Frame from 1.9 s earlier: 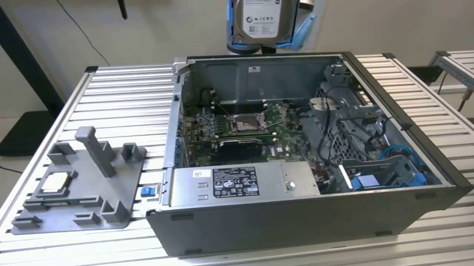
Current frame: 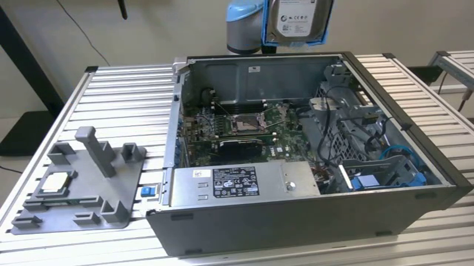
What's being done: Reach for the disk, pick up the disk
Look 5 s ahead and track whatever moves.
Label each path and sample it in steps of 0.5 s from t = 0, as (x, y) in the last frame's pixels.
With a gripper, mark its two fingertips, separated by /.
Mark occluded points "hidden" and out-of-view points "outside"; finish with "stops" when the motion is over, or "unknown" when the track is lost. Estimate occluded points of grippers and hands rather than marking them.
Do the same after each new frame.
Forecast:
hard disk in blue caddy: (298, 10) (303, 9) (308, 9) (314, 8) (320, 8) (326, 8) (333, 8) (340, 8) (346, 7) stops

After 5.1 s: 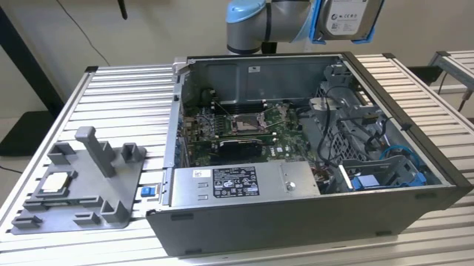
hard disk in blue caddy: (348, 7) (349, 7) (352, 8) (355, 9) (358, 10) (361, 11) (364, 13) (367, 14) (370, 16) (373, 17) (376, 19)
gripper: outside outside outside outside outside outside (354, 1)/(354, 1) (356, 3)/(356, 3) (359, 6)/(359, 6) (361, 8)/(361, 8) (364, 10)/(364, 10)

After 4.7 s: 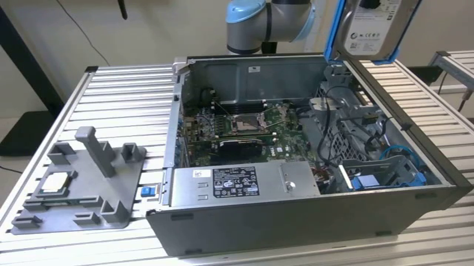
hard disk in blue caddy: (374, 18) (377, 19) (381, 21) (384, 23) (388, 25) (392, 27) (396, 29) (399, 31) (403, 33) (405, 35) (407, 37)
gripper: (362, 9)/(362, 9) (365, 11)/(365, 11) (368, 14)/(368, 14) (370, 16)/(370, 16) (373, 19)/(373, 19) (376, 22)/(376, 22) (379, 25)/(379, 25) (382, 28)/(382, 28) (385, 31)/(385, 31) (387, 34)/(387, 34) (389, 37)/(389, 37)

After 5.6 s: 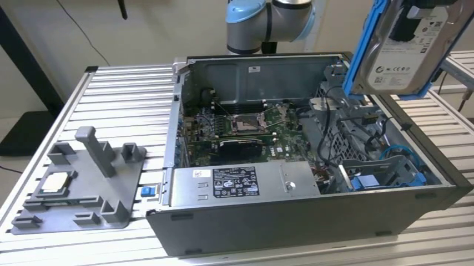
hard disk in blue caddy: (410, 40) (409, 46) (409, 52) (409, 58) (408, 64) (406, 69) (403, 74) (406, 82) (409, 93) (409, 102) (408, 106)
gripper: (392, 41)/(392, 41) (395, 46)/(395, 46) (396, 54)/(396, 54) (394, 62)/(394, 62) (391, 69)/(391, 69) (389, 74)/(389, 74) (387, 79)/(387, 79) (390, 85)/(390, 85) (392, 95)/(392, 95) (393, 105)/(393, 105) (392, 111)/(392, 111)

